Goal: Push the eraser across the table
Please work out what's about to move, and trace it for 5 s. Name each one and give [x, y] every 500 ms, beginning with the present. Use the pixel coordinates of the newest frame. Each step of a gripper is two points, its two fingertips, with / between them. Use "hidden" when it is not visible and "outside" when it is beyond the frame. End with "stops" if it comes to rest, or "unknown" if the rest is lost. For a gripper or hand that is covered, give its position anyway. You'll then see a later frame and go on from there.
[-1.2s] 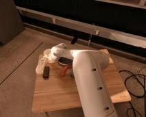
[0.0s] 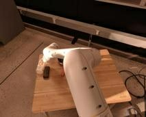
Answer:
robot's right gripper: [45, 63]/[46, 63] [45, 64]/[46, 64] [45, 65]/[46, 65] [44, 66]/[45, 66] [44, 67]/[45, 67] [44, 69]/[45, 68] [43, 69]/[44, 69] [41, 70]/[42, 70] [38, 72]/[39, 72] [38, 72]/[39, 72] [39, 70]/[40, 69]

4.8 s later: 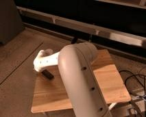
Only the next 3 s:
black eraser: [48, 74] [48, 74] [48, 74] [46, 75] [40, 77] [33, 92] [28, 109]
robot's right gripper: [39, 70]/[39, 70] [39, 70]/[39, 69] [49, 64]/[50, 64] [55, 69]/[56, 68] [49, 73]/[50, 73] [44, 71]/[45, 71] [41, 72]/[42, 71]

